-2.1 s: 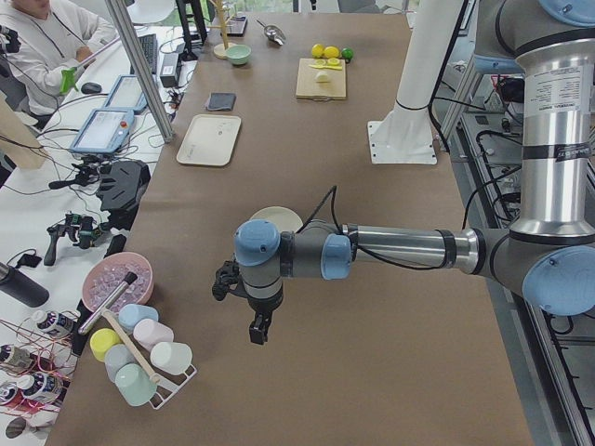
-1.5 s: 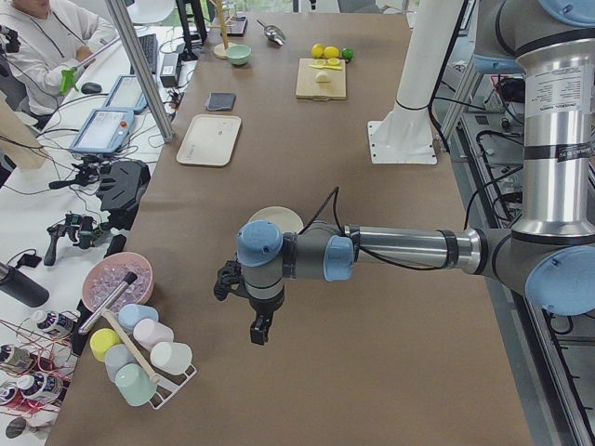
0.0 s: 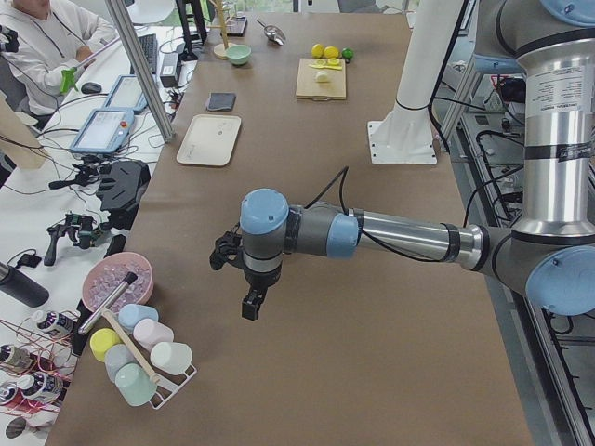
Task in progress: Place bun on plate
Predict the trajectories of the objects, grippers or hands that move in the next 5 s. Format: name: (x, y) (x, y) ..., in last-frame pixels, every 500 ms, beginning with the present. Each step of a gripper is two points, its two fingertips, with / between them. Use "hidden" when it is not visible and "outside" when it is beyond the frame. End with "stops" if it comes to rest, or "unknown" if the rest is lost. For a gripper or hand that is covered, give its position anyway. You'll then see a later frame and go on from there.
round cream plate: hidden hidden hidden (276, 226) (276, 226) (276, 226) (276, 226) (276, 226) (273, 218) (269, 210) (265, 176)
robot's left gripper: (253, 314)/(268, 284) (234, 299)/(254, 272) (221, 308)/(241, 280) (228, 298)/(242, 269) (247, 279)/(253, 251) (264, 274)/(268, 248) (271, 265)/(274, 240) (271, 263)/(274, 242) (269, 258)/(271, 246) (267, 244)/(267, 243) (259, 206)/(259, 205)
robot's right gripper: (311, 2)/outside outside outside outside (295, 8)/(292, 0) stops

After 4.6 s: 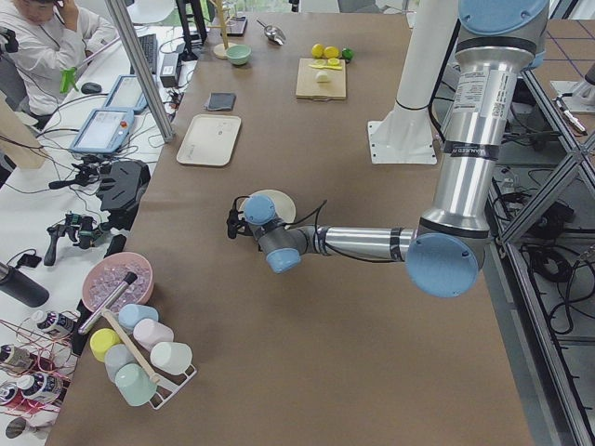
round cream plate: (269, 208) (264, 166) (276, 137) (287, 132) (296, 132) (305, 133) stops
robot's left gripper: (265, 238)/(265, 237) (262, 195)/(262, 194) (279, 159)/(279, 158) (297, 148)/(297, 148) (303, 144)/(303, 144) (307, 146)/(307, 146) (306, 144)/(305, 129) (283, 143)/(282, 123) (241, 179)/(248, 159) (223, 216)/(235, 195) (223, 221)/(235, 199)
robot's right gripper: (294, 9)/(292, 1) (294, 9)/(292, 1) (295, 9)/(292, 1) (295, 9)/(292, 1) (294, 13)/(292, 5) (295, 15)/(293, 7) (297, 23)/(296, 15) (299, 37)/(300, 29) (305, 58)/(306, 48) (313, 72)/(314, 62) (321, 77)/(320, 67)

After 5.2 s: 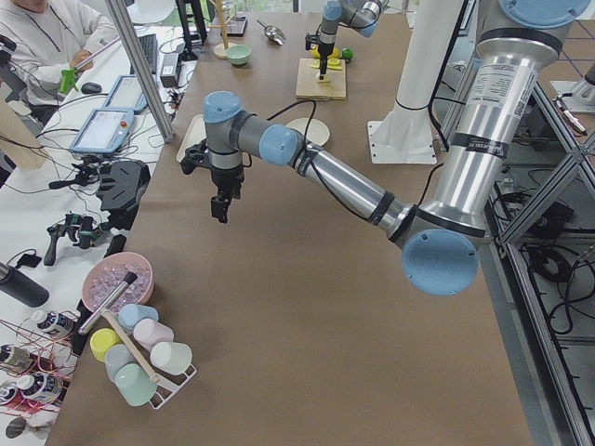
small pale bun: (323, 77) (323, 77) (321, 80) (318, 87) (314, 95) (310, 116) (307, 130) (306, 135) (305, 140) stops
robot's left gripper: (224, 222)/(236, 200) (226, 225)/(238, 203) (226, 226)/(239, 203) (228, 236)/(239, 212) (224, 283)/(237, 255) (230, 300)/(243, 270) (232, 303)/(244, 273) (233, 307)/(245, 277) (234, 308)/(245, 277) (240, 321)/(250, 288) (249, 324)/(258, 290)
robot's right gripper: (321, 78)/(321, 68) (322, 81)/(322, 73) (323, 80)/(323, 78) (317, 86)/(317, 85) (313, 98)/(313, 96) (309, 124)/(309, 123) (307, 131)/(307, 127) (306, 134)/(308, 121) (306, 133)/(308, 120) (289, 113)/(290, 100) (267, 65)/(267, 55)

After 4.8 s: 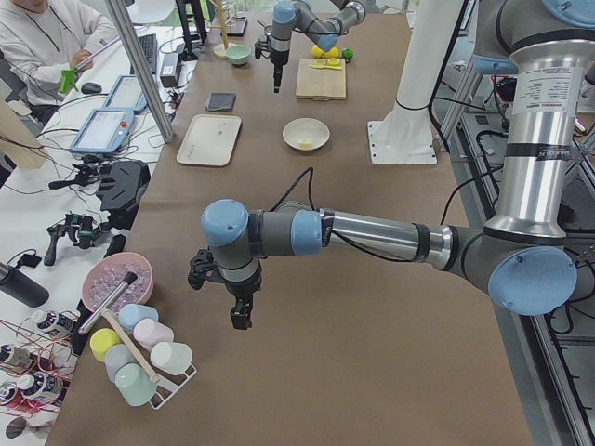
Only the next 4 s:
robot's right gripper: (276, 89)/(276, 78) (264, 38)/(262, 28) outside outside outside outside stops

